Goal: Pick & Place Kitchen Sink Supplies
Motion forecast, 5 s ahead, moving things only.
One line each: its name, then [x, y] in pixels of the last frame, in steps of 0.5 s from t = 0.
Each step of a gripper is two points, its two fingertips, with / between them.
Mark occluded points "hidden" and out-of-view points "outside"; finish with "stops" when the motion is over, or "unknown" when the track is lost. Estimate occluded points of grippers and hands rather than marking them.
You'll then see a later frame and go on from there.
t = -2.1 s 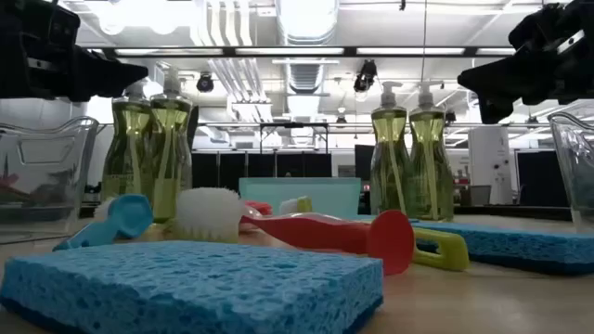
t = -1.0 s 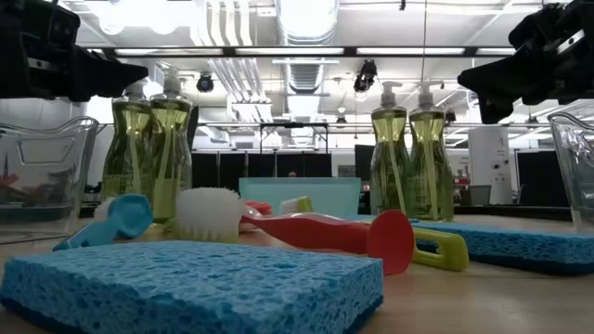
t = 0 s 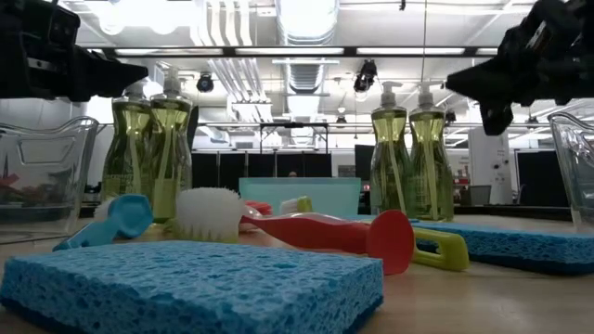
yellow-green soap pump bottle: [430, 159] [430, 159] [430, 159] [430, 159] [430, 157] [429, 150] [431, 139] [444, 113] [452, 73] [442, 30] [393, 15]
robot's right gripper: [445, 83]/[444, 88] [457, 139]/[465, 147] [438, 114]/[458, 120] [425, 120]/[448, 123] [409, 121]/[431, 122] [409, 121]/[425, 121] [414, 98]/[430, 101] [429, 57]/[440, 68] [448, 7]/[445, 30] outside outside

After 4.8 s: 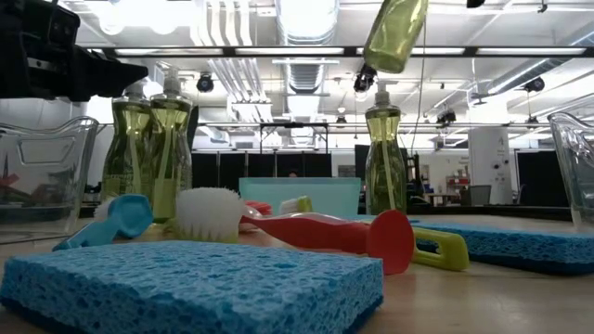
yellow-green soap pump bottle: [401, 14] [381, 17] [319, 55] [301, 88] [292, 118] [284, 149] [282, 157] [282, 159] [283, 162] stops
robot's right gripper: outside outside [315, 9]/[323, 21] [281, 69]/[291, 78] [275, 98]/[286, 105] [272, 116]/[283, 122] [268, 124]/[279, 128] [267, 123]/[278, 128] [269, 128]/[279, 129] [273, 125]/[281, 126] [277, 121]/[280, 125]

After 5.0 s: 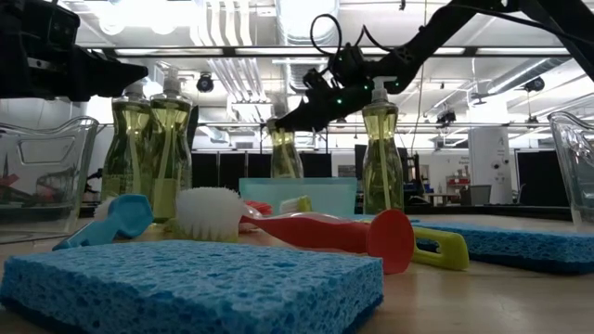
robot's right gripper: [277, 121]/[280, 125] [277, 122]/[281, 125] [279, 128]/[286, 129] [280, 121]/[287, 124] [289, 95]/[298, 98] [316, 66]/[322, 74] [343, 36]/[344, 55] [361, 30]/[357, 58] [378, 48]/[369, 82] [425, 88]/[414, 127] [440, 105]/[432, 136]

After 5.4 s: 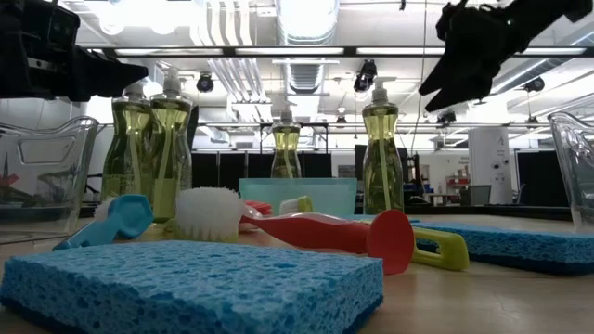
yellow-green soap pump bottle: [382, 156] [382, 156] [382, 156] [382, 156] [381, 156] [379, 154] [375, 145] [370, 129] [359, 106] [342, 114] [326, 137]
robot's right gripper: [418, 95]/[425, 111] [400, 110]/[411, 119] [387, 109]/[401, 115] [368, 125]/[384, 128] [366, 107]/[381, 112] [366, 106]/[379, 112] [361, 94]/[374, 100] [356, 77]/[369, 82] [351, 52]/[364, 58] [331, 63]/[346, 68] [310, 90]/[325, 91]

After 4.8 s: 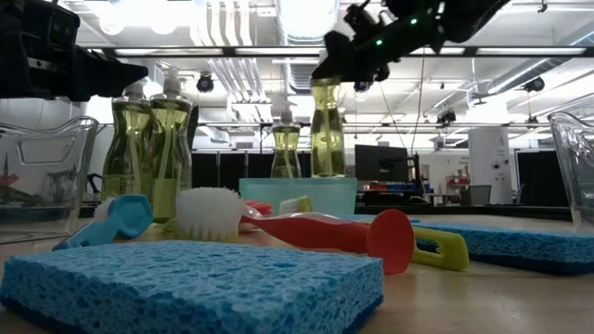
yellow-green soap pump bottle: [327, 123] [325, 159] stops
robot's left gripper: [143, 79]/[143, 79] [143, 79]/[143, 79] [143, 79]/[143, 79] [143, 79]/[143, 79] [143, 79]/[143, 79] [143, 79]/[143, 79] [143, 79]/[143, 79] [143, 79]/[143, 79] [146, 74]/[146, 74] [145, 62]/[145, 62] [140, 33]/[140, 33]
robot's right gripper: [314, 76]/[331, 79] [308, 101]/[321, 101] [312, 88]/[325, 88] [304, 47]/[311, 59] [315, 14]/[308, 40] outside/[351, 13] outside [439, 34]/[425, 62] [454, 108]/[440, 129] [454, 76]/[437, 94] [454, 90]/[440, 106]

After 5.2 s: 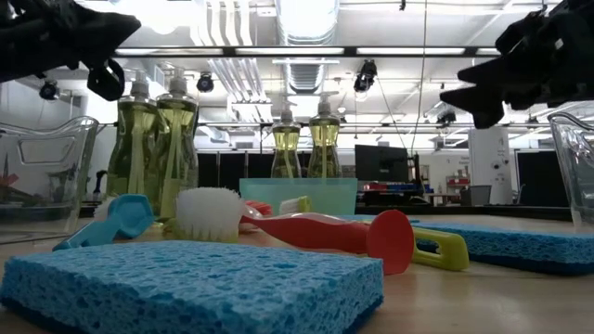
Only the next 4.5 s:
robot's left gripper: [141, 27]/[139, 23] [148, 18]/outside outside [177, 7]/outside [178, 4]/outside [181, 24]/[194, 13] [182, 64]/[194, 57] [177, 78]/[188, 74] [172, 90]/[183, 86] [178, 88]/[182, 86]
robot's right gripper: [456, 78]/[439, 97] [459, 101]/[443, 116] stops

